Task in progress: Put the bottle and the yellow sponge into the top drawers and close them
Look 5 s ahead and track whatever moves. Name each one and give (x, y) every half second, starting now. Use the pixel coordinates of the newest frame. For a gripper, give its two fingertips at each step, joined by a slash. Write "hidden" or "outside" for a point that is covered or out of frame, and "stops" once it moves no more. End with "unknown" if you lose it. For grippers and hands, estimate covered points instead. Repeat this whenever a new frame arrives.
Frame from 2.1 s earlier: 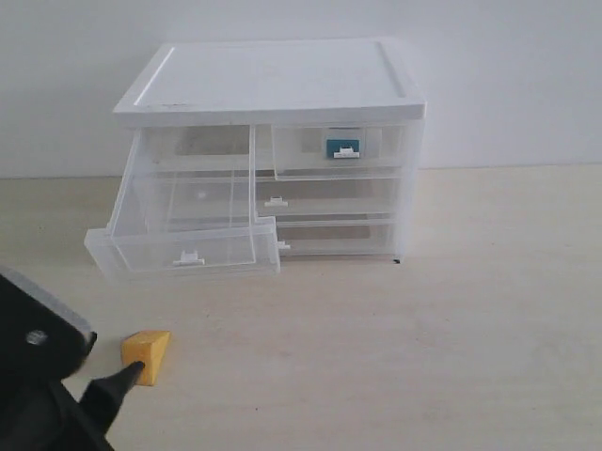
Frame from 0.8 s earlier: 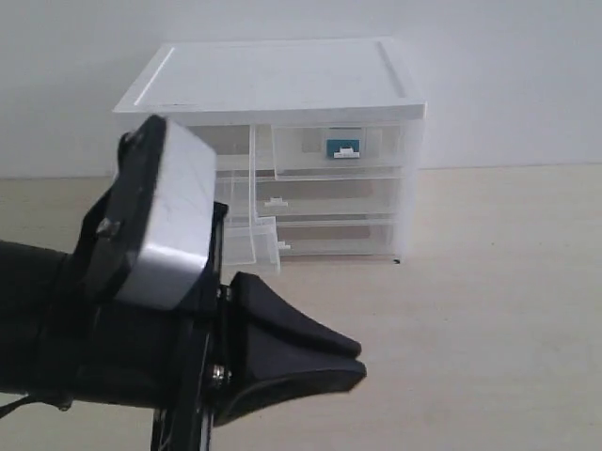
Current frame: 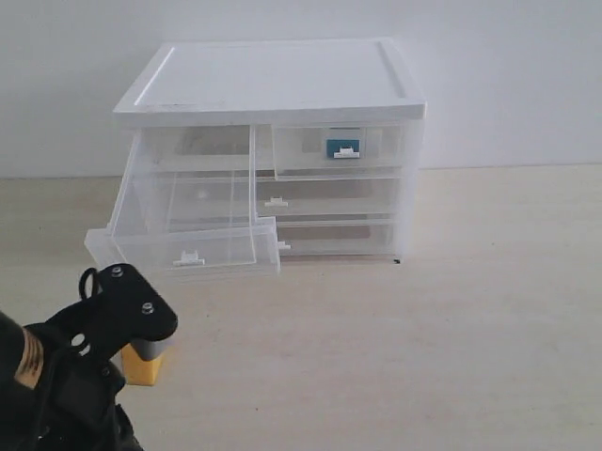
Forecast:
yellow wedge-shaped sponge: (146, 357) (146, 357) (146, 357) (146, 357) (146, 357) (146, 357) (146, 357) (146, 357) (146, 357) (152, 359) (159, 362)
robot's left gripper: outside (77, 390)/(81, 393) (97, 368)/(101, 370) (190, 403)/(193, 407) (132, 349)/(135, 351) (199, 352)/(203, 355) (84, 325)/(175, 353) (117, 322)/(183, 339) (121, 323)/(180, 338) (137, 325)/(185, 337) (147, 330)/(179, 338)

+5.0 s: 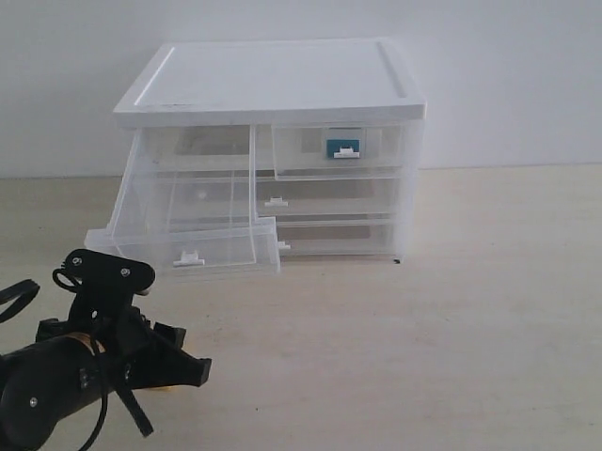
yellow wedge-shaped sponge: (159, 362) (166, 334) (173, 305) (180, 197) (196, 183) (209, 192) (185, 237) stops
robot's left gripper: (147, 330)/(179, 338) (158, 355)/(189, 367) (164, 304)/(193, 330) (144, 102)/(178, 121) (191, 138)/(220, 155) (205, 151)/(233, 170) (181, 152)/(223, 179) (156, 107)/(189, 128) (129, 286)/(132, 290) (187, 323)/(189, 327) (180, 244)/(182, 248)

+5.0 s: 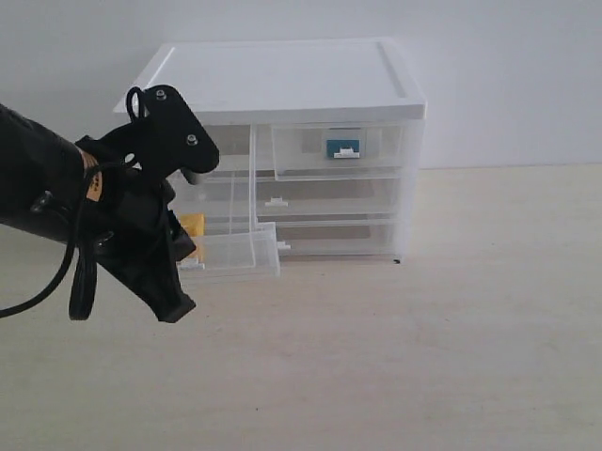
yellow wedge-shaped sponge: (184, 239) (184, 237) (183, 235) (183, 231) (178, 225) (171, 202) (172, 203) (183, 193) (194, 142) stops
small clear plastic drawer: (185, 211) (185, 210) (185, 208) (185, 204) (180, 199) (174, 188) (175, 189) (190, 179) (205, 151) stops
robot's left gripper: (180, 244)/(182, 248) (175, 223)/(178, 226) (186, 273)/(188, 277) (178, 254)/(180, 258) (138, 244)/(140, 247) (142, 203)/(144, 206) (158, 224)/(159, 227) (176, 210)/(178, 212) (187, 134)/(189, 136) (164, 176)/(166, 178) (71, 202)/(74, 203)

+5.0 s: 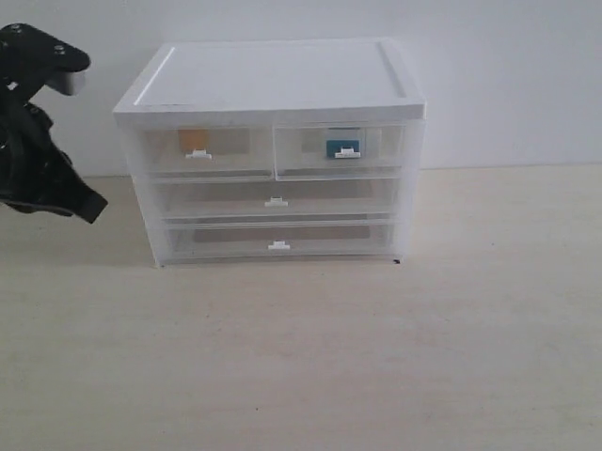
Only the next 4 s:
robot's left gripper: (71, 202)/(74, 203) (26, 251)/(30, 251) outside outside outside outside stops

